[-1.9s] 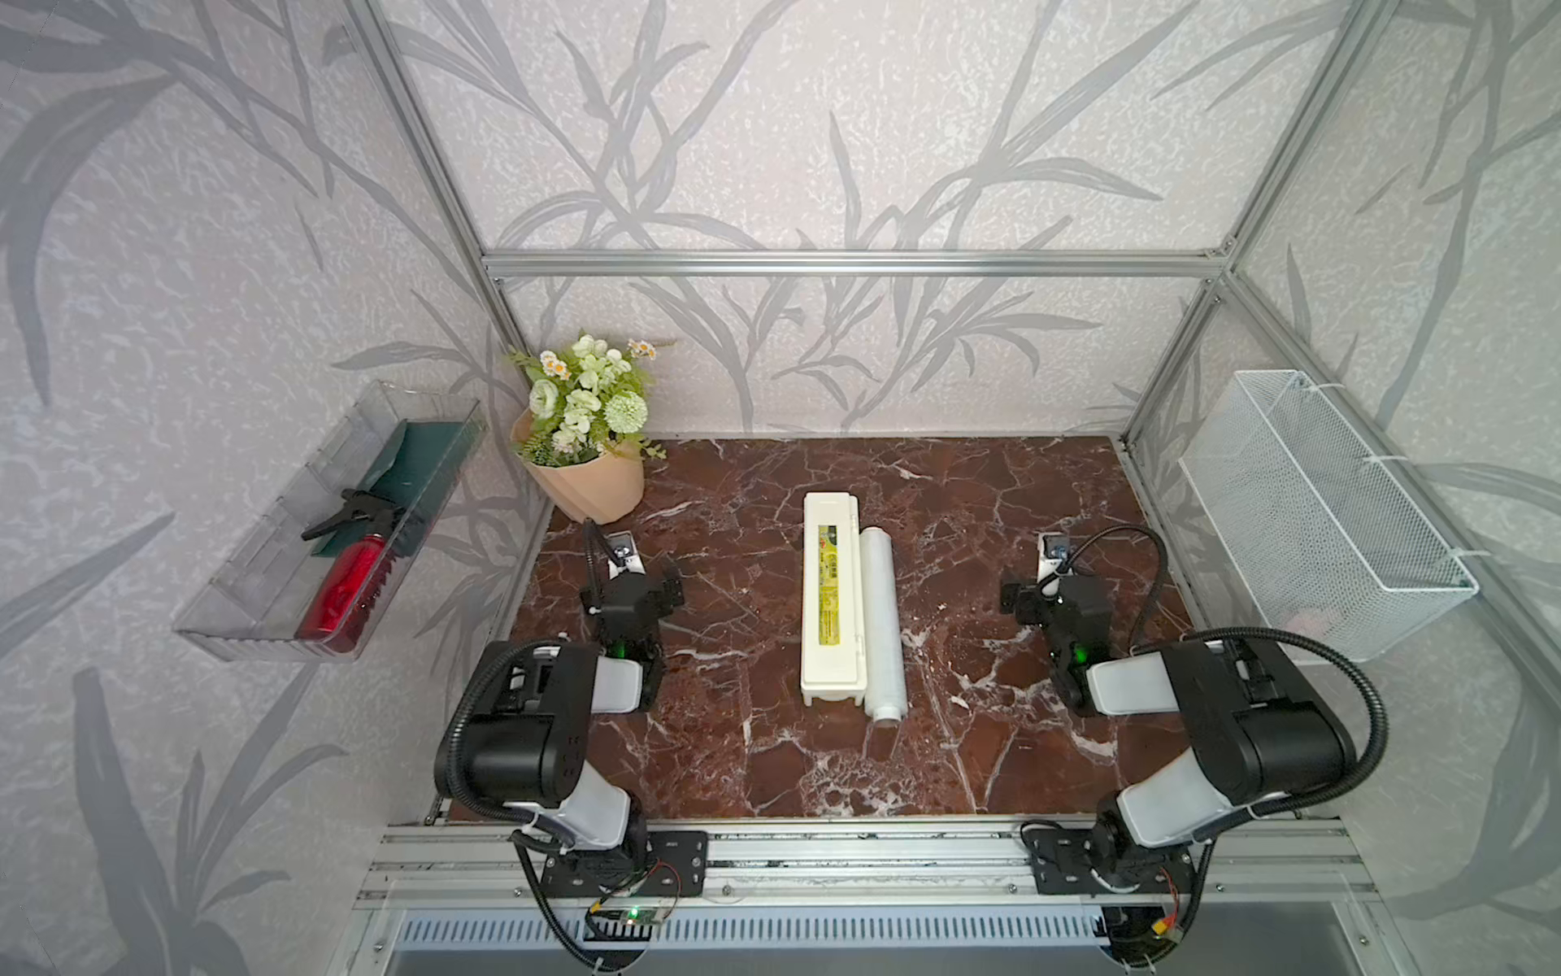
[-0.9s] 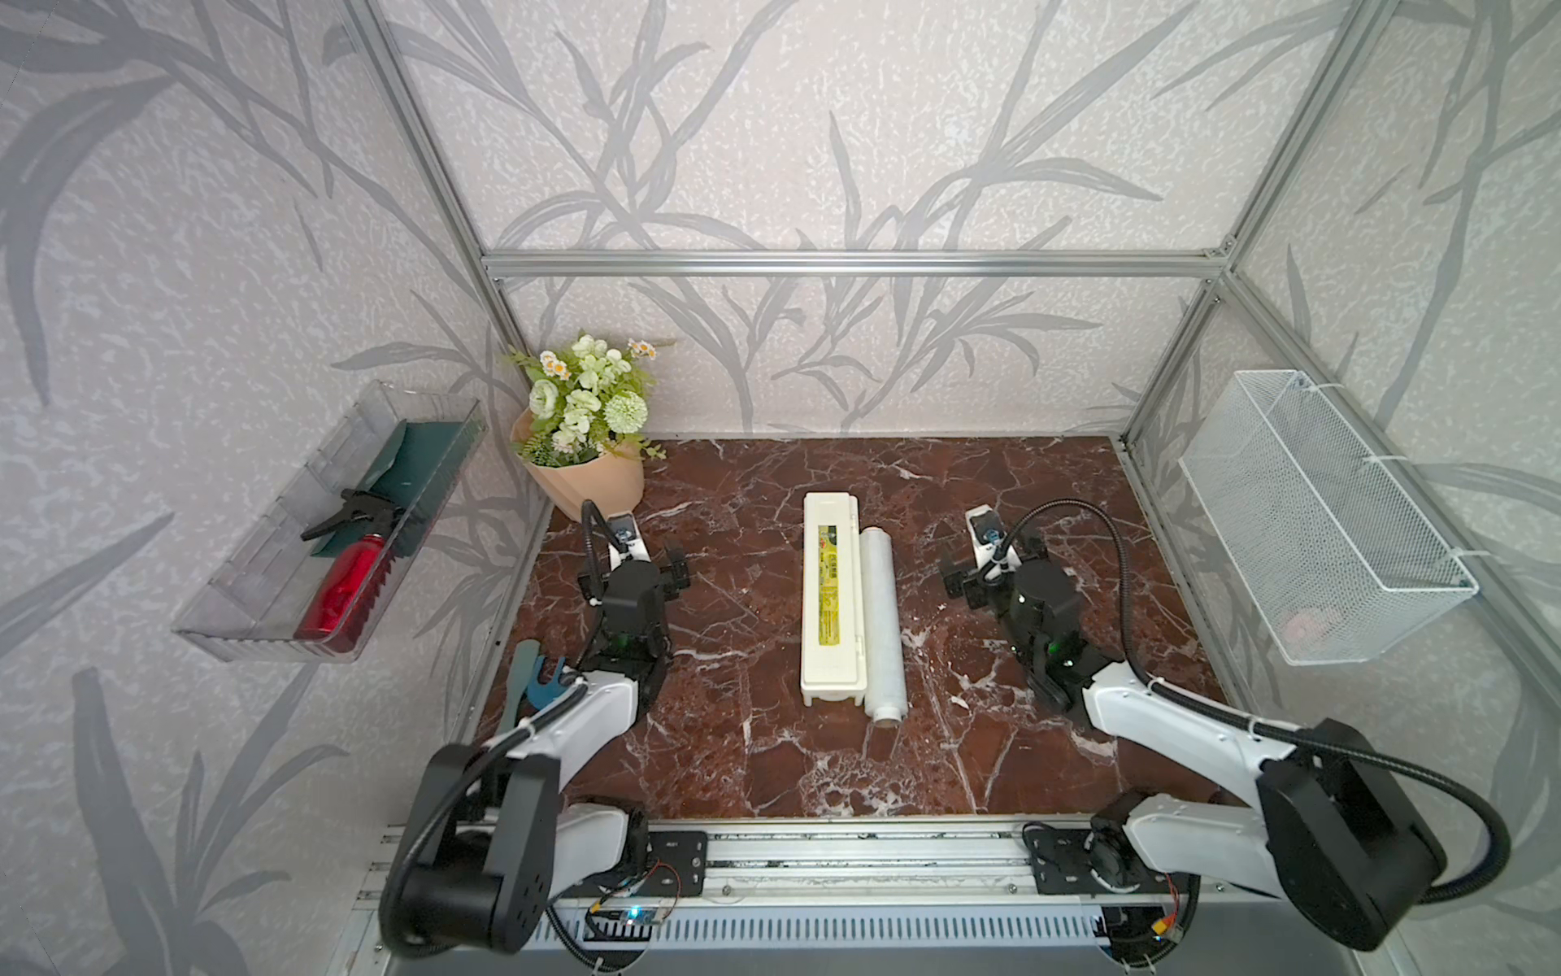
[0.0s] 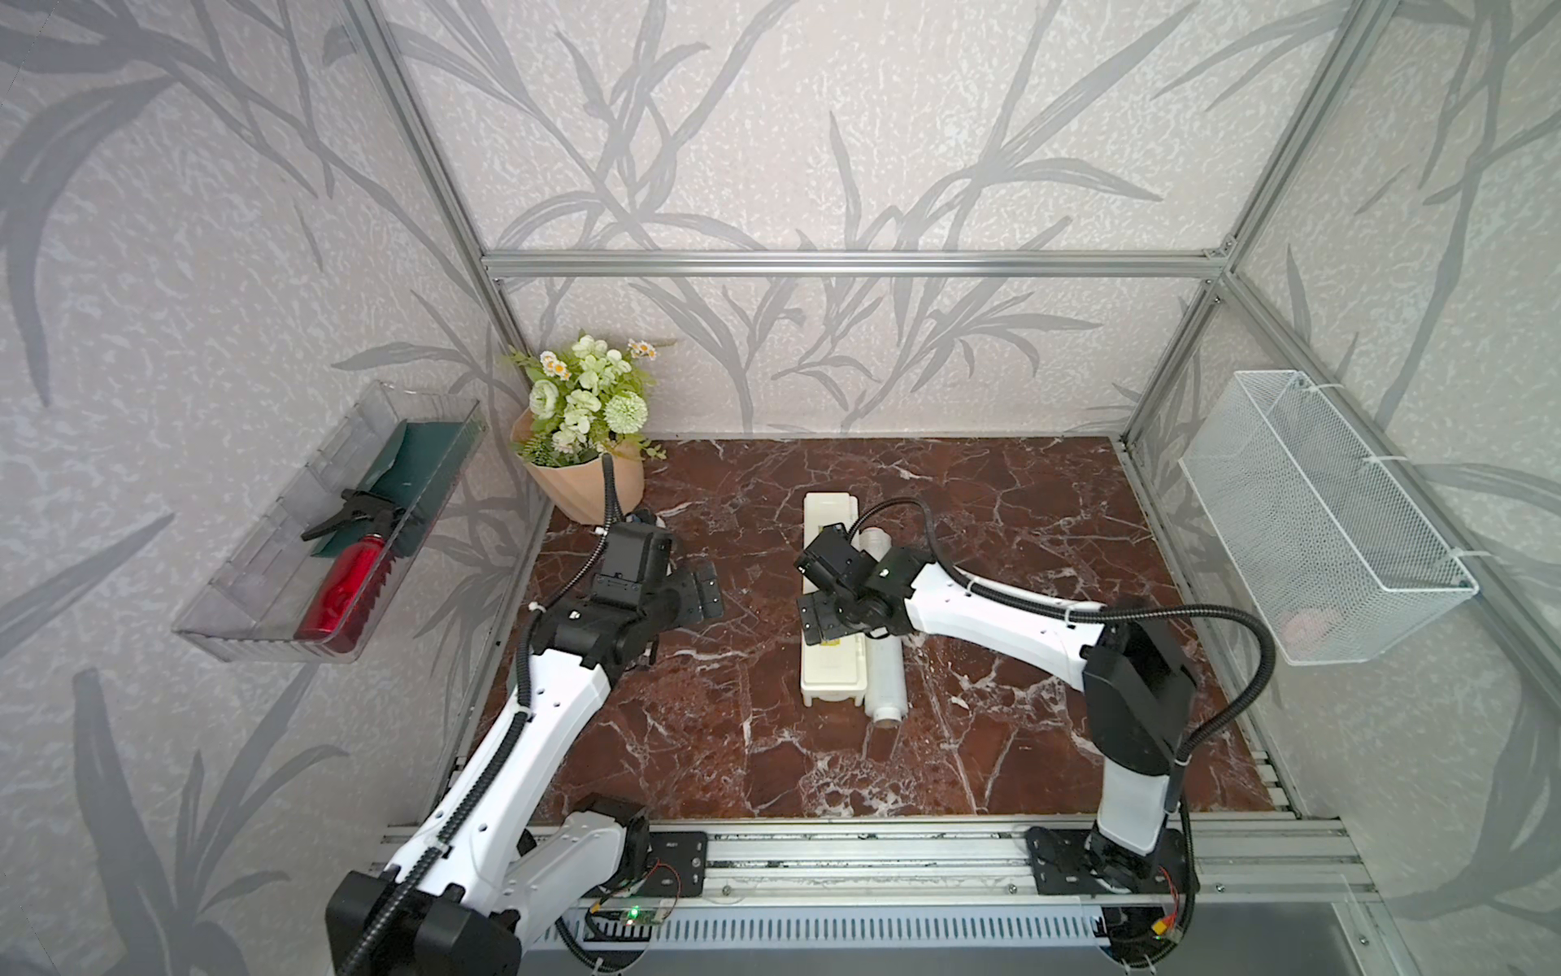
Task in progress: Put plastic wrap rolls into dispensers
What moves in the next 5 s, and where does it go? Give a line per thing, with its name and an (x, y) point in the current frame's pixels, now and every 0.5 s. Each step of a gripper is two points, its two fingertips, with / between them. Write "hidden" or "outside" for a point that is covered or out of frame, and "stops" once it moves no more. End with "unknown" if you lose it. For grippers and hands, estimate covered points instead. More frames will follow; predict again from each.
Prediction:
cream dispenser lid with yellow label: (832, 593) (832, 593) (835, 586) (844, 569) (844, 538) (837, 512) (837, 525) (837, 533) stops
cream dispenser base tray: (832, 600) (832, 600) (835, 594) (842, 578) (840, 549) (830, 523) (832, 536) (833, 544) (834, 548) (829, 551) (822, 554)
robot's left gripper: (654, 598)/(716, 582) (671, 615)/(733, 603) (686, 628)/(738, 616) (731, 611)/(781, 613) (753, 602)/(808, 629) (769, 590)/(822, 629) (780, 578)/(832, 618) stops
robot's right gripper: (810, 618)/(868, 605) (802, 624)/(860, 614) (802, 623)/(857, 616) (806, 610)/(858, 608) (819, 539)/(868, 553) (814, 508)/(862, 529) (809, 536)/(857, 558) (807, 532)/(854, 557) stops

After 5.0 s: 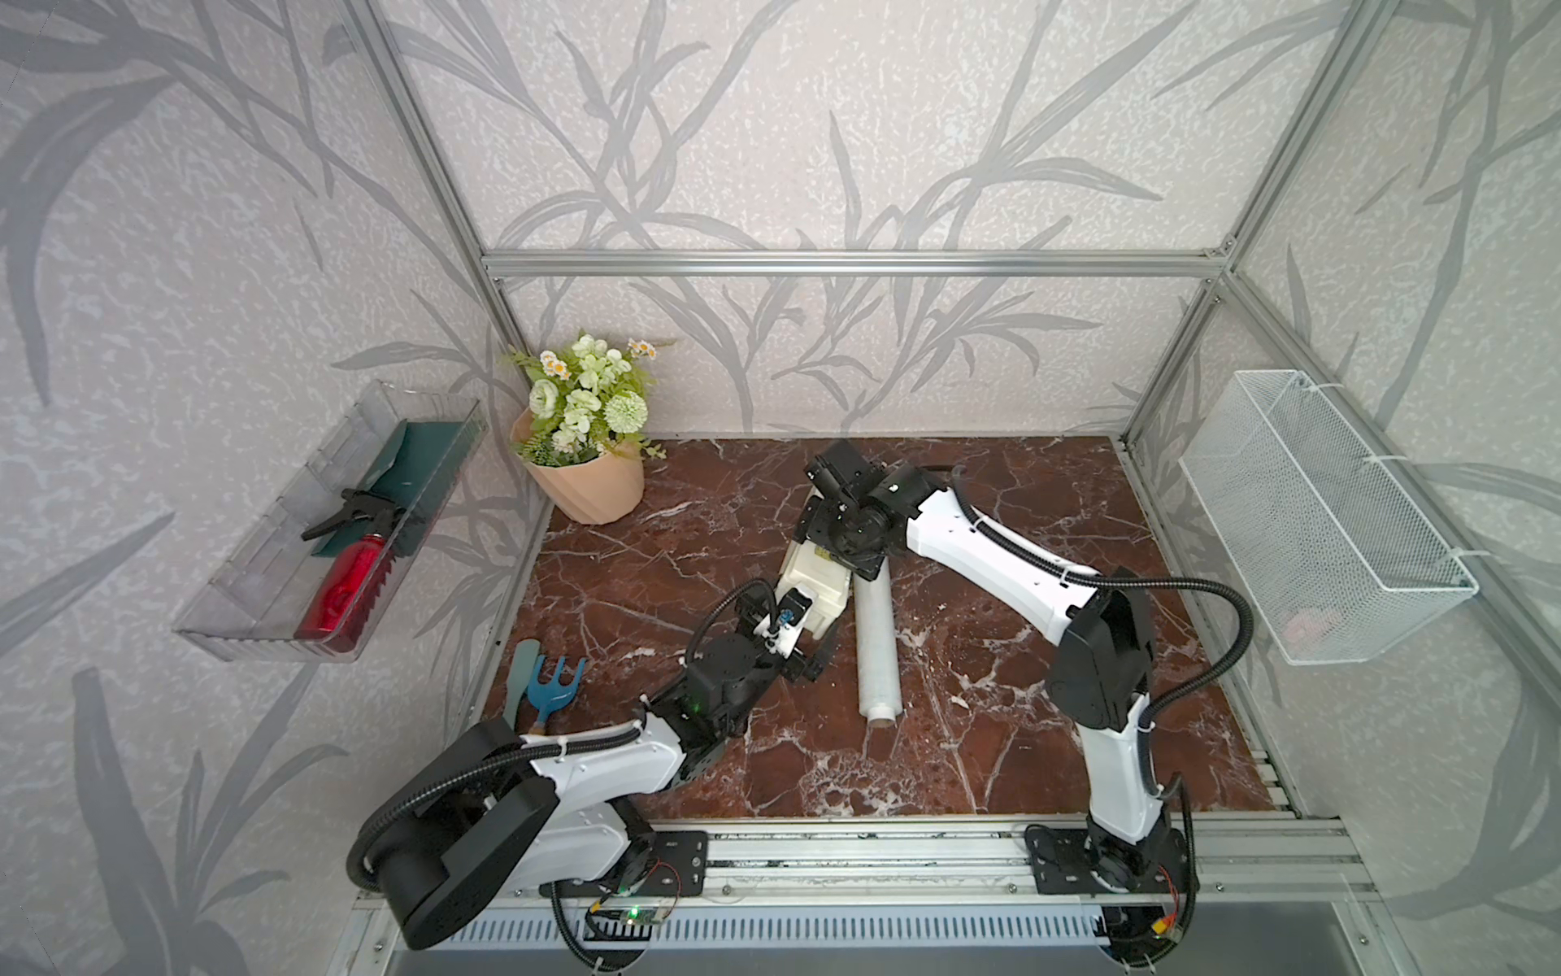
cream dispenser lid with yellow label: (829, 542) (827, 540) (827, 537) (842, 517) (857, 474) (900, 503) (946, 571) (951, 593) stops
robot's left gripper: (789, 580)/(840, 621) (786, 575)/(837, 613) (785, 577)/(830, 610) (781, 573)/(827, 605) (782, 581)/(826, 615) (782, 583)/(826, 615) (780, 609)/(830, 645) (786, 623)/(838, 654) (777, 633)/(831, 659) (747, 584)/(799, 591) (767, 598)/(814, 601)
robot's right gripper: (799, 537)/(845, 563) (795, 536)/(840, 563) (794, 533)/(838, 560) (808, 520)/(852, 548) (830, 470)/(870, 502) (852, 492)/(895, 516) (926, 586)/(974, 591) (934, 603)/(990, 602) (912, 617)/(967, 609) (876, 620)/(917, 617) (873, 635)/(906, 634)

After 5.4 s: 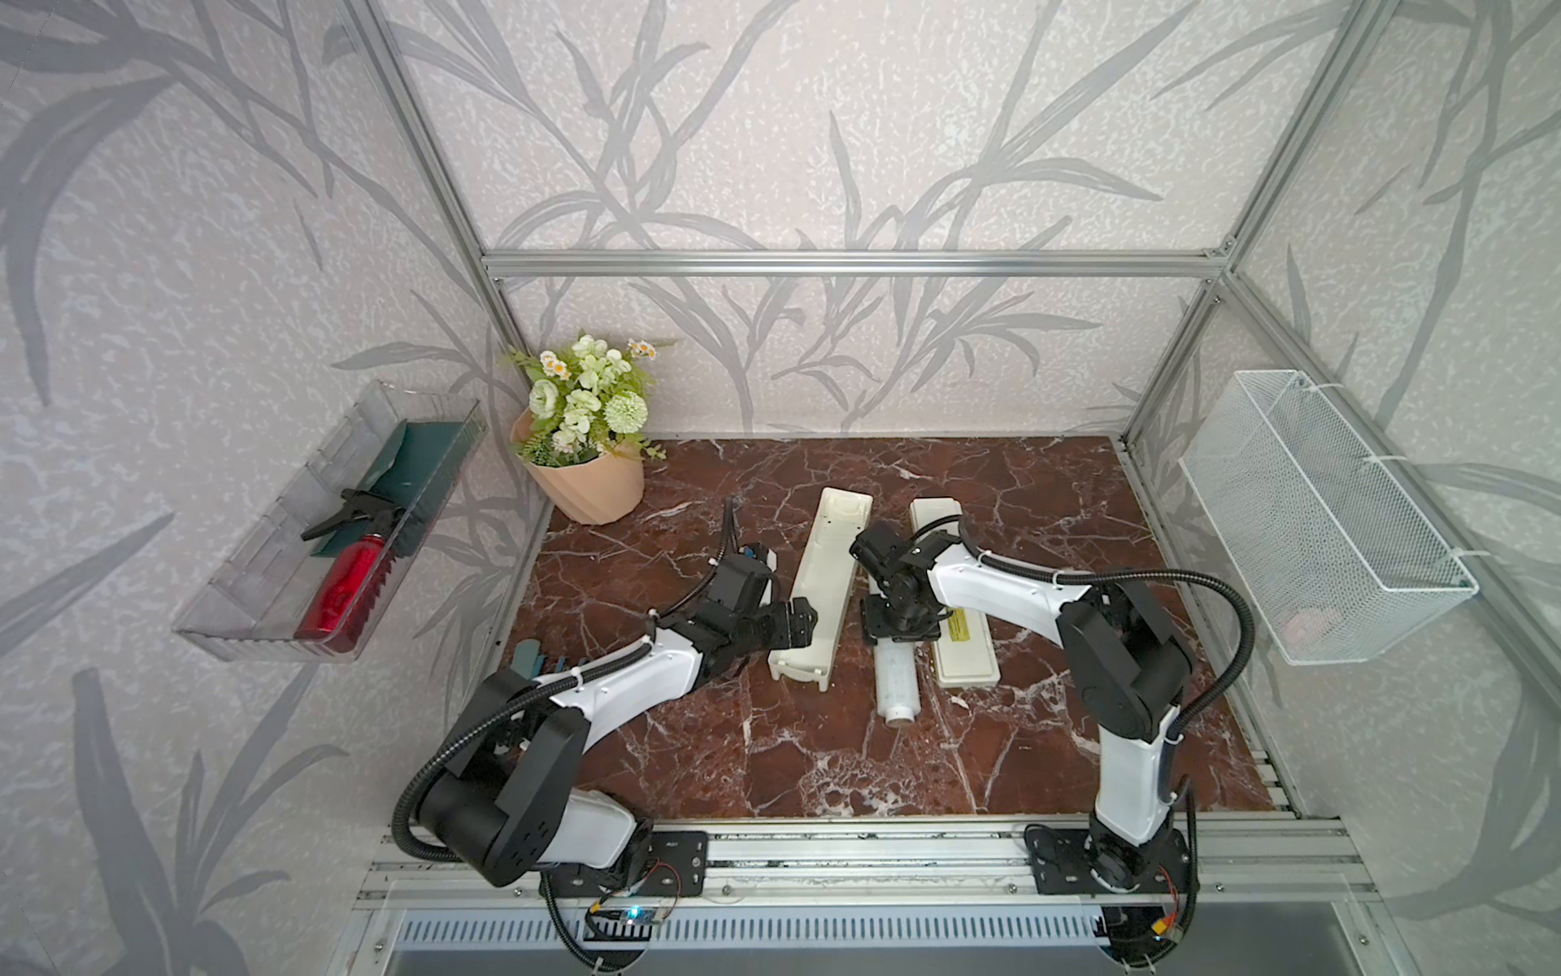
white plastic wrap roll: (890, 622) (899, 607) (899, 591) (869, 576) (831, 573) (835, 582) stops
robot's left gripper: (770, 620)/(816, 617) (775, 641)/(820, 634) (801, 651)/(843, 642) (784, 624)/(833, 615) (727, 620)/(780, 606) (722, 624)/(776, 611) (731, 625)/(783, 612) (764, 622)/(809, 608) (795, 627)/(838, 614) (806, 628)/(848, 615) (813, 631)/(855, 618)
robot's right gripper: (869, 637)/(908, 634) (880, 633)/(914, 631) (884, 608)/(919, 607) (850, 578)/(885, 578) (808, 583)/(842, 584) (813, 590)/(845, 590) (807, 583)/(856, 581) (839, 549)/(898, 542) (932, 596)/(988, 589) (925, 623)/(979, 617) (928, 624)/(976, 620)

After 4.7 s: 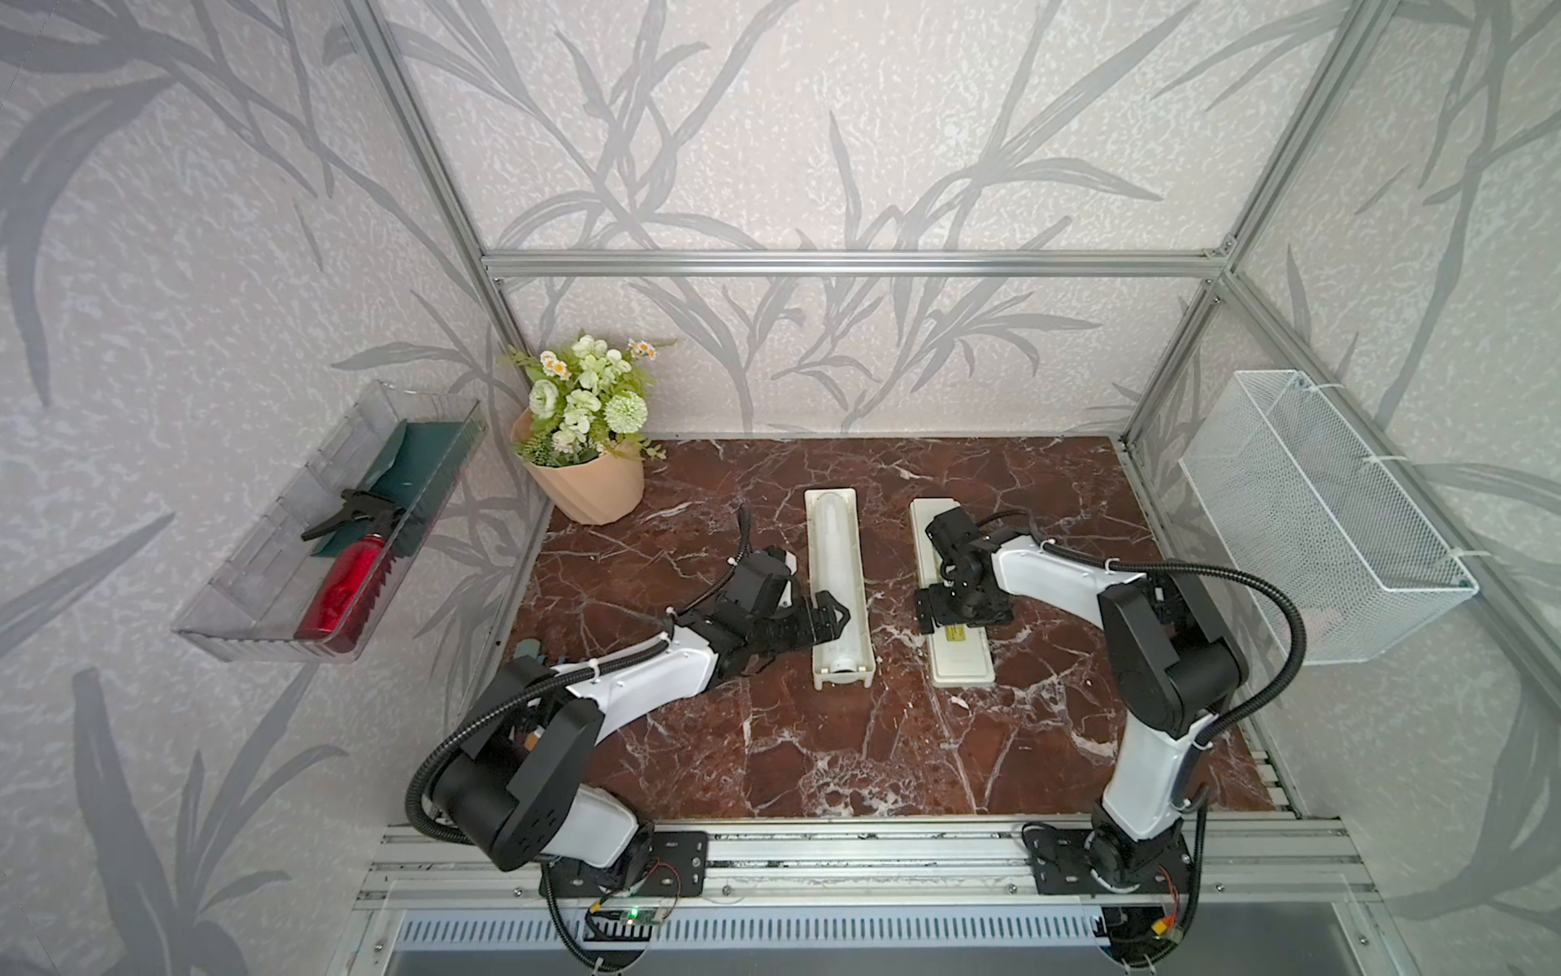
cream dispenser lid with yellow label: (951, 593) (950, 587) (944, 564) (896, 539) (862, 559) (856, 568) (850, 571) (843, 575) stops
robot's left gripper: (806, 629)/(849, 616) (823, 638)/(865, 625) (819, 622)/(864, 611) (764, 609)/(812, 594) (761, 622)/(808, 608) (768, 628)/(813, 612) (776, 633)/(815, 618) (773, 646)/(816, 631) (797, 652)/(837, 640) (807, 647)/(844, 637) (804, 641)/(838, 633)
robot's right gripper: (925, 625)/(978, 620) (930, 623)/(977, 620) (929, 592)/(979, 591) (865, 574)/(915, 574) (838, 588)/(885, 590) (833, 602)/(879, 604) (826, 603)/(873, 605) stops

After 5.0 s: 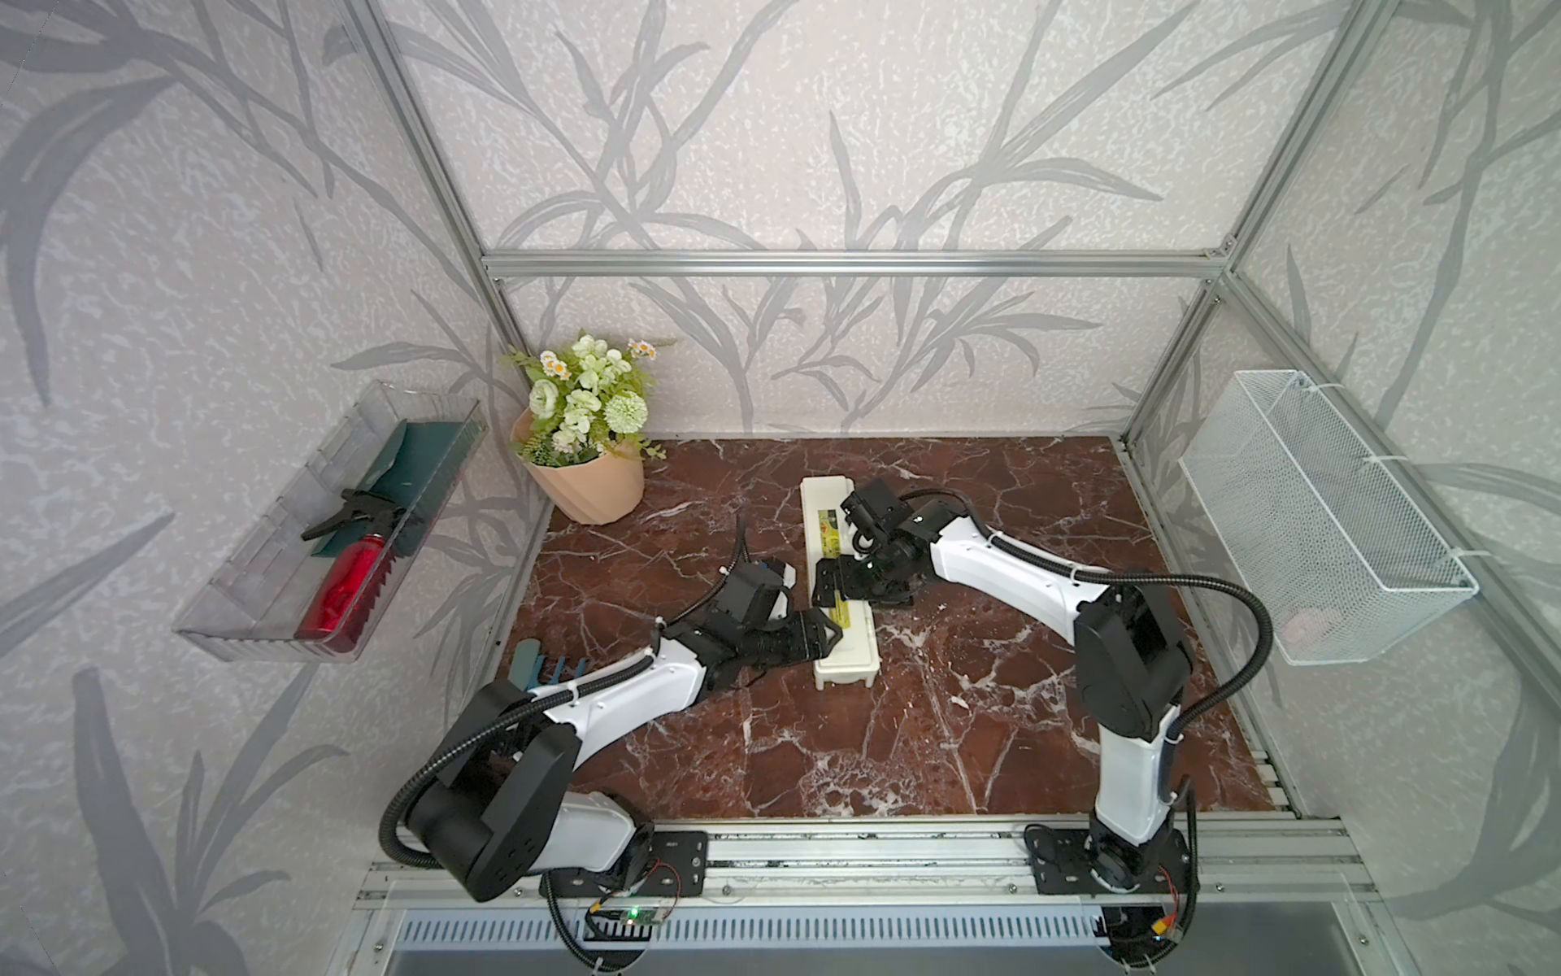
cream dispenser lid with yellow label: (837, 576) (839, 576) (839, 576) (839, 576) (839, 576) (839, 576) (844, 576) (849, 576) (849, 576) (855, 584) (866, 601)
cream dispenser base tray: (839, 586) (839, 586) (839, 586) (839, 586) (839, 586) (839, 586) (844, 586) (849, 586) (849, 586) (855, 593) (865, 610)
robot's left gripper: (804, 641)/(838, 633) (800, 636)/(834, 628) (780, 639)/(826, 626) (777, 634)/(790, 631) (802, 639)/(812, 636) (808, 649)/(816, 646) (814, 646)/(824, 642) (786, 619)/(824, 610) (759, 631)/(802, 622) (752, 634)/(796, 624) (757, 614)/(798, 603)
robot's right gripper: (814, 602)/(867, 604) (839, 607)/(888, 609) (836, 629)/(880, 629) (831, 630)/(873, 631) (824, 635)/(869, 632) (828, 632)/(869, 629) (830, 638)/(877, 632) (830, 621)/(883, 610) (823, 598)/(877, 588) (824, 608)/(875, 598) (849, 647)/(900, 635)

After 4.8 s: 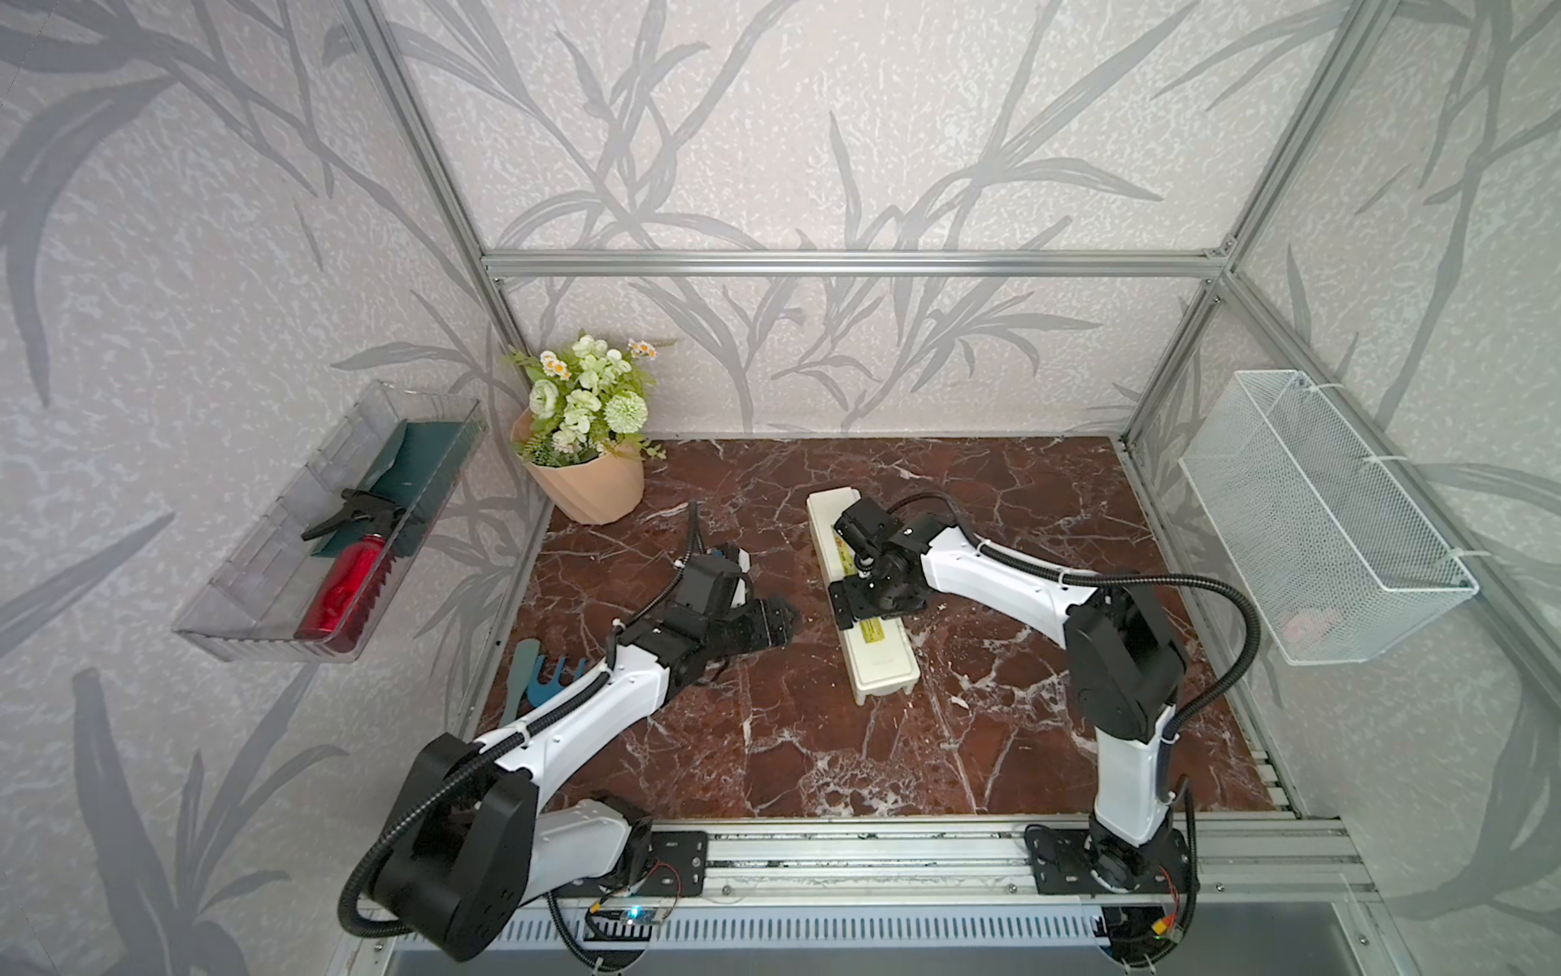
cream dispenser lid with yellow label: (861, 590) (872, 616) (881, 634) stops
cream dispenser base tray: (861, 600) (871, 624) (878, 642) stops
robot's left gripper: (755, 624)/(797, 614) (768, 616)/(802, 605) (793, 597)/(818, 588) (799, 587)/(820, 578) (800, 583)/(821, 574) (800, 586)/(821, 577) (797, 591)/(820, 583) (794, 592)/(818, 583) (795, 590)/(818, 581) (795, 577)/(825, 565) (798, 564)/(832, 547)
robot's right gripper: (838, 623)/(888, 612) (858, 677)/(913, 660) (834, 604)/(888, 588) (830, 575)/(881, 559) (832, 574)/(881, 559) (830, 568)/(880, 551) (818, 550)/(866, 532) (817, 556)/(864, 539) (827, 553)/(866, 539) (827, 553)/(874, 539) (859, 557)/(906, 551)

